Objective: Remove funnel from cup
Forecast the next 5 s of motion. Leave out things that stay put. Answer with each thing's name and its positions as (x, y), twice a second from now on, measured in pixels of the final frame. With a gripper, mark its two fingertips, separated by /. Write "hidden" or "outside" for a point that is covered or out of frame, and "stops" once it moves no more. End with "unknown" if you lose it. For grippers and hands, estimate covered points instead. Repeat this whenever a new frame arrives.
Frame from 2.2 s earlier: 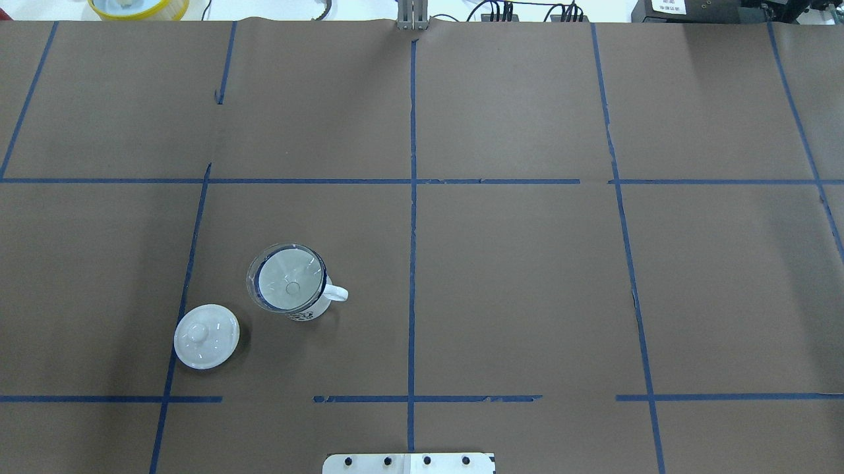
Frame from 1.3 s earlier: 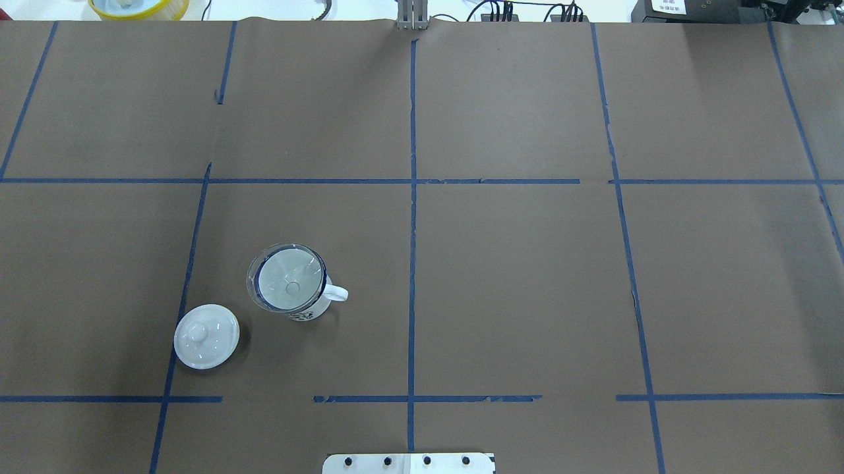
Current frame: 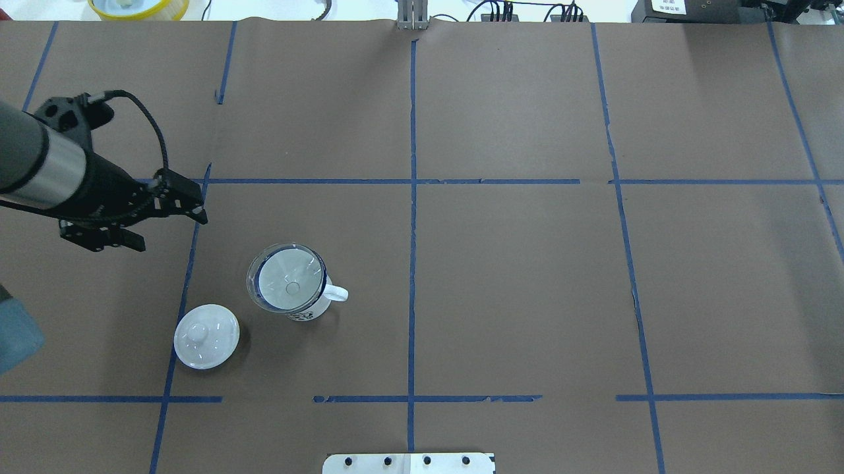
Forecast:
clear funnel: (286, 279) (286, 279) (286, 279) (286, 279) (286, 279) (286, 279) (286, 279) (286, 279) (282, 276) (272, 257) (272, 216)
robot's left gripper: (143, 241)/(200, 217) (240, 286)/(299, 267) (272, 270)/(325, 255) (284, 270)/(333, 259) (291, 275)/(333, 265) (304, 275)/(332, 269) (313, 277)/(325, 274) (313, 278)/(325, 275) (318, 277)/(323, 276) (313, 257)/(316, 256) (301, 200)/(304, 199)

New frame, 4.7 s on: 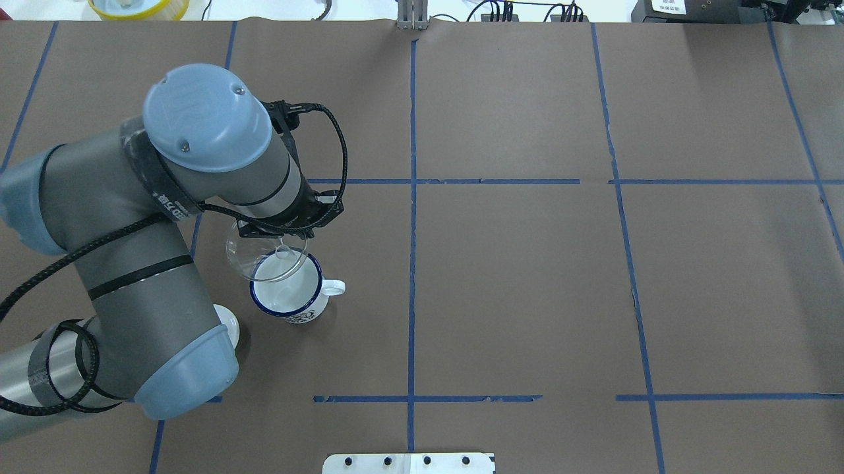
clear funnel: (266, 248) (277, 187) (287, 126) (281, 106) (279, 96) (289, 112) (296, 126) (290, 141) (285, 155) (291, 157) (300, 157)
robot's left gripper: (306, 233)/(308, 232) (302, 161)/(304, 160) (308, 100)/(310, 98) (284, 61)/(285, 59) (281, 71)/(281, 69) (295, 94)/(295, 92) (295, 103)/(297, 99) (289, 112)/(302, 88) (269, 146)/(293, 110) (229, 191)/(267, 156) (181, 242)/(226, 213)

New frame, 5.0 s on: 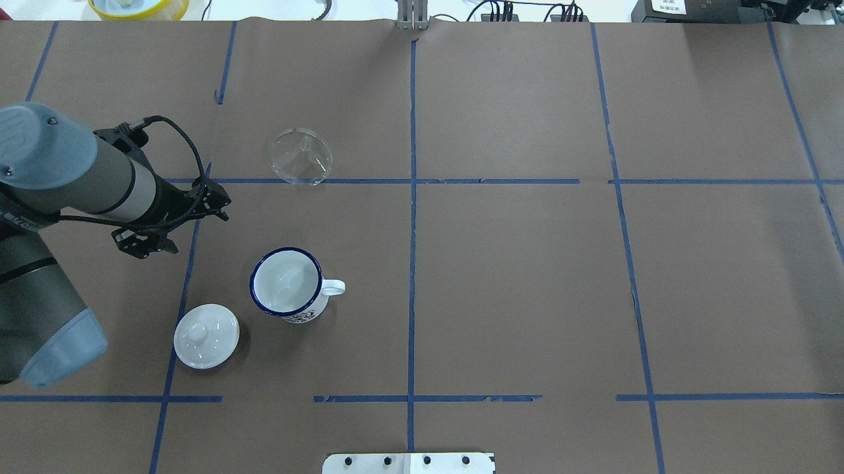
white lid with knob: (207, 336) (207, 336) (207, 336) (207, 336) (207, 336) (207, 336) (203, 334) (186, 326) (172, 313) (220, 282) (262, 268)
robot's left gripper: (179, 245)/(225, 216) (169, 305)/(217, 277) (175, 345)/(221, 318) (179, 351)/(222, 327) (179, 338)/(219, 315) (181, 338)/(218, 317) (187, 339)/(216, 322) (185, 332)/(204, 321) (150, 314)/(171, 301) (201, 281)/(222, 267) (246, 267)/(266, 254)

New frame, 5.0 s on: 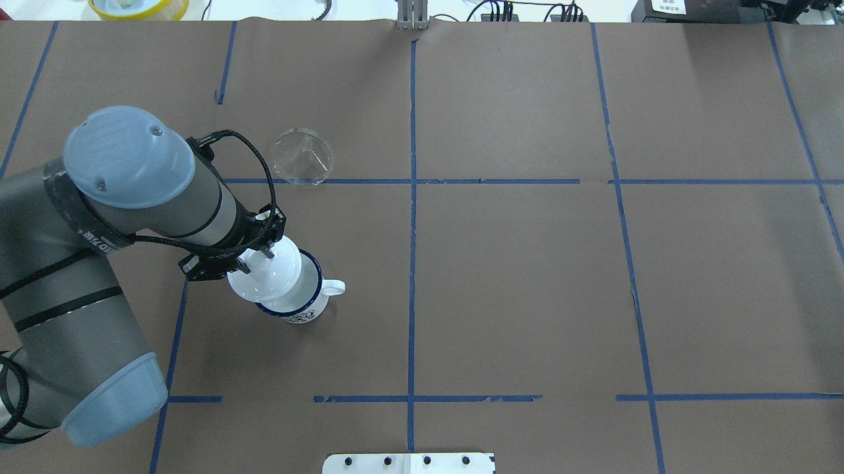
white lid with knob: (264, 267) (275, 272) (279, 279) stops
robot's left gripper: (247, 267)/(267, 254) (259, 268)/(278, 256) (263, 276)/(282, 264) (266, 280)/(285, 268) (266, 282)/(286, 270) (267, 282)/(286, 270) (267, 281)/(287, 270) (269, 281)/(289, 269) (257, 285)/(298, 261) (217, 247)/(273, 224) (36, 146)/(102, 137)

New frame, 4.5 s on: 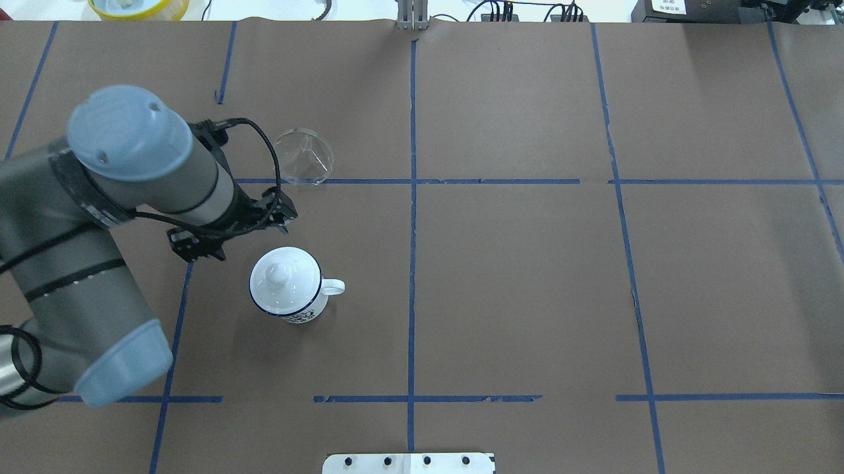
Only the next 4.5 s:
robot's left gripper: (225, 256)/(281, 232) (59, 152)/(125, 142) outside outside outside outside outside outside outside outside

